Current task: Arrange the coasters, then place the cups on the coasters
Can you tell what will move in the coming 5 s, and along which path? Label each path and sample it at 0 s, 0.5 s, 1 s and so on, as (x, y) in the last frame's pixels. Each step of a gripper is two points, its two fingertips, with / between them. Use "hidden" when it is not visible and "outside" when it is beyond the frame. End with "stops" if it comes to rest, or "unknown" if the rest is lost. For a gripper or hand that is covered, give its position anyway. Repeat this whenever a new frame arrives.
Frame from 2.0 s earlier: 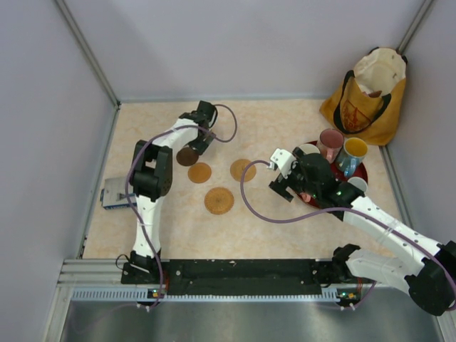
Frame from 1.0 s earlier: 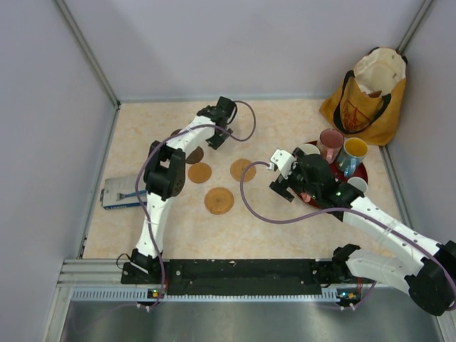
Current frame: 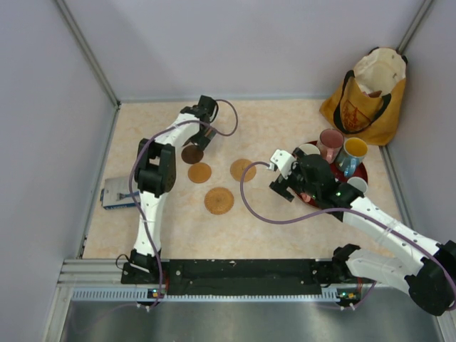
dark brown round coaster: (192, 154) (195, 152) (196, 151) (196, 151) (196, 151) (196, 151) (199, 151) (204, 151) (211, 151) stops
robot's left gripper: (179, 135)/(196, 148) (192, 131)/(208, 145) (209, 131)/(223, 147) (182, 131)/(202, 140) (186, 143)/(201, 146) (182, 148)/(194, 149) (186, 153)/(194, 154) (197, 150)/(205, 151) (193, 136)/(211, 137) (138, 151)/(162, 150) (132, 173)/(157, 174)
robot's right gripper: (280, 184)/(296, 162) (280, 184)/(296, 162) (281, 184)/(297, 161) (281, 185)/(297, 163) (282, 185)/(297, 163) (282, 185)/(297, 163) (282, 185)/(297, 163) (282, 185)/(297, 163) (280, 186)/(295, 165) (247, 153)/(264, 133) (213, 141)/(231, 125)

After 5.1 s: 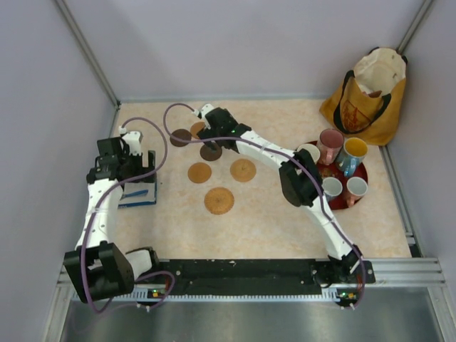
dark brown round coaster: (211, 151) (213, 152) (235, 141) (256, 141) (264, 145) (268, 145) stops
robot's right gripper: (213, 144)/(230, 129) (220, 146)/(236, 131) (242, 138)/(259, 124) (263, 142)/(280, 128) (272, 143)/(289, 129) (277, 143)/(293, 129) (274, 143)/(291, 128) (272, 140)/(288, 125) (266, 139)/(283, 125) stops

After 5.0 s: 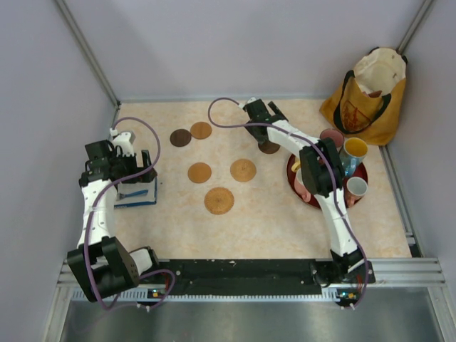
robot's left gripper: (134, 173)/(156, 173) (134, 173)/(156, 173) (134, 173)/(156, 173) (134, 173)/(156, 173) (135, 174)/(157, 173) (134, 174)/(157, 173) (136, 174)/(158, 174) (156, 151)/(178, 156) (169, 129)/(190, 133) (182, 135)/(201, 138) (189, 139)/(207, 142)
robot's right gripper: (266, 136)/(283, 121) (265, 134)/(281, 120) (265, 135)/(281, 121) (265, 137)/(281, 122) (265, 137)/(281, 123) (265, 135)/(281, 120) (259, 131)/(278, 115) (283, 164)/(304, 145) (286, 182)/(304, 162) stops

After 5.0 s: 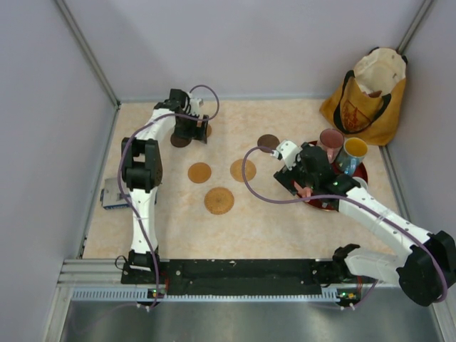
dark brown round coaster: (181, 138) (189, 144) (199, 150) (211, 152) (212, 152) (212, 152) (212, 152) (212, 152) (214, 152) (215, 150) (218, 147)
robot's left gripper: (189, 140)/(207, 142) (194, 146)/(210, 149) (211, 154)/(227, 160) (222, 146)/(238, 153) (219, 144)/(236, 151) (196, 130)/(213, 143) (196, 146)/(211, 159) (197, 154)/(213, 165) (202, 152)/(216, 162) (204, 151)/(218, 160) (207, 148)/(222, 157)

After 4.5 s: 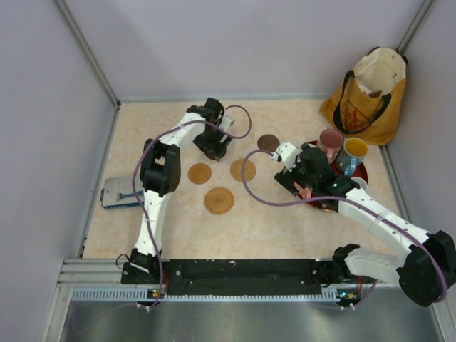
robot's left gripper: (204, 151)/(218, 160) (208, 148)/(222, 157) (209, 146)/(224, 155) (208, 145)/(224, 154) (209, 143)/(227, 151) (184, 139)/(204, 146) (172, 151)/(192, 156) (189, 143)/(208, 147) (181, 154)/(201, 159) (178, 152)/(198, 157) (178, 152)/(199, 157)
robot's right gripper: (289, 180)/(307, 160) (290, 180)/(308, 160) (290, 180)/(308, 160) (290, 180)/(307, 160) (289, 179)/(307, 160) (283, 158)/(305, 142) (276, 151)/(296, 138) (268, 150)/(288, 139) (263, 145)/(284, 138) (262, 147)/(281, 143) (262, 146)/(281, 142)

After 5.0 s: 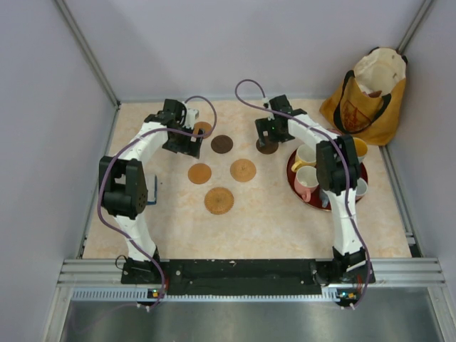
robot's left gripper: (178, 152)/(199, 157) (178, 152)/(199, 157) (178, 152)/(199, 157) (178, 152)/(199, 157) (178, 152)/(199, 157) (178, 152)/(199, 157) (182, 151)/(202, 156) (198, 142)/(217, 150) (203, 147)/(220, 155) (203, 144)/(220, 153) (204, 143)/(221, 152)
robot's right gripper: (262, 146)/(281, 141) (260, 141)/(279, 137) (259, 138)/(279, 134) (264, 135)/(285, 131) (268, 133)/(288, 129) (270, 132)/(291, 128) (265, 128)/(286, 124) (282, 121)/(308, 115) (294, 142)/(321, 135) stops

